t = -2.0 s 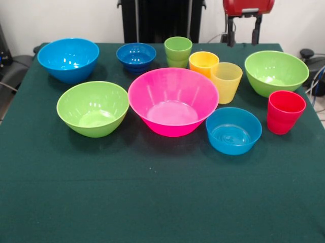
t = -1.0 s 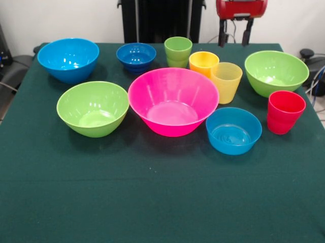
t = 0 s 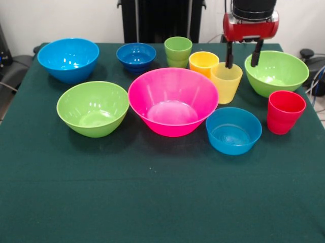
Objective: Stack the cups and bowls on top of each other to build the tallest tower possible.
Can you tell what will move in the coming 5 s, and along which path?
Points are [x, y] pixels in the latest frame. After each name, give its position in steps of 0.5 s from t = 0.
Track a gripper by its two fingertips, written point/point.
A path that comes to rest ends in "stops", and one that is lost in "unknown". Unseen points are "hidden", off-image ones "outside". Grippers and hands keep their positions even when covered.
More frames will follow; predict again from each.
translucent light blue bowl: [234, 131] [234, 131] [234, 131] [234, 131] [234, 131] [234, 131] [234, 131] [233, 131] [232, 134] [232, 135] [229, 136]
red cup: [284, 112] [284, 112] [284, 112] [284, 112] [284, 112] [284, 112] [284, 112] [281, 109] [275, 105] stops
gripper: [254, 66]/[235, 67] [261, 75]/[241, 76] [263, 91]/[243, 93] [263, 106]/[244, 108] [265, 119]/[247, 121] [262, 125]/[244, 127] [260, 129]/[242, 130] [258, 136]/[240, 137] [256, 142]/[238, 142] [256, 143]/[238, 144] [253, 144]/[242, 144]

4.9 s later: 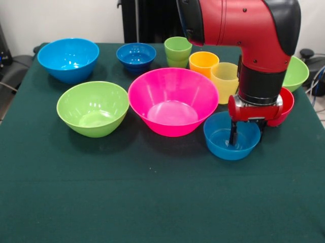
translucent light blue bowl: [232, 136] [224, 138] [223, 139] [235, 116] [248, 98] [250, 87] [225, 71] [200, 62] [187, 48] [177, 34] [156, 24]
gripper: [256, 143]/[238, 144] [247, 145]/[247, 145] [249, 146]/[249, 146] [262, 126]/[262, 126] [279, 106]/[279, 106] [287, 92]/[287, 92] [261, 80]/[261, 80] [231, 72]/[231, 72] [214, 61]/[214, 61] [206, 47]/[206, 47] [185, 39]/[185, 39]

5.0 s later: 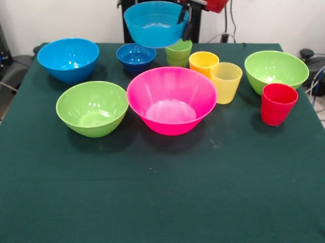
translucent light blue bowl: [156, 24] [126, 18] [114, 13] [118, 14] [127, 19] [135, 25] [138, 37] [138, 44] [137, 51] [138, 52] [139, 47]
gripper: [188, 40]/[188, 40] [161, 36]/[161, 36] [138, 29]/[138, 29] [138, 28]/[138, 28] [145, 30]/[145, 30] [154, 37]/[154, 37] [159, 47]/[159, 47] [158, 56]/[158, 56] [156, 62]/[156, 62] [156, 65]/[156, 65] [158, 61]/[158, 61]

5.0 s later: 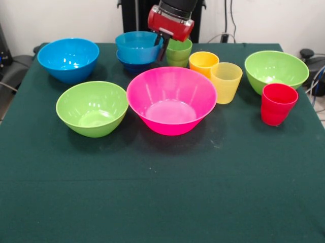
translucent light blue bowl: [139, 47] [139, 43] [139, 37] [128, 24] [122, 16] [128, 22] [138, 26] [145, 29] [144, 30] [141, 31] [141, 32]
gripper: [158, 60]/[158, 60] [158, 56]/[158, 56] [157, 51]/[157, 51] [149, 35]/[149, 35] [140, 28]/[140, 28] [144, 33]/[144, 33] [156, 38]/[156, 38] [164, 40]/[164, 40] [163, 42]/[163, 42] [160, 42]/[160, 42] [159, 43]/[159, 43]

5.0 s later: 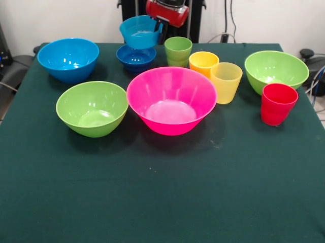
translucent light blue bowl: [141, 32] [140, 33] [134, 35] [129, 38] [131, 41] [131, 41] [132, 42] [136, 44] [139, 45] [139, 43] [137, 42]
gripper: [159, 43]/[159, 43] [158, 45]/[158, 45] [153, 47]/[153, 47] [148, 50]/[148, 50] [150, 52]/[150, 52] [150, 53]/[150, 53] [151, 53]/[151, 53] [153, 55]/[153, 55] [158, 56]/[158, 56] [159, 54]/[159, 54] [157, 52]/[157, 52]

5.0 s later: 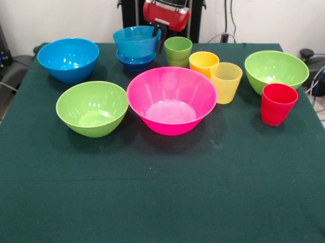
translucent light blue bowl: [137, 42] [138, 42] [142, 43] [141, 41] [136, 39] [136, 38] [136, 38] [137, 38] [136, 38] [135, 49] [135, 49]
gripper: [157, 52]/[157, 52] [157, 53]/[157, 53] [162, 54]/[162, 54] [160, 53]/[160, 53] [155, 51]/[155, 51] [154, 50]/[154, 50] [154, 50]/[154, 50] [156, 50]/[156, 50] [156, 49]/[155, 49] [161, 51]/[147, 45] [161, 51]/[147, 45]

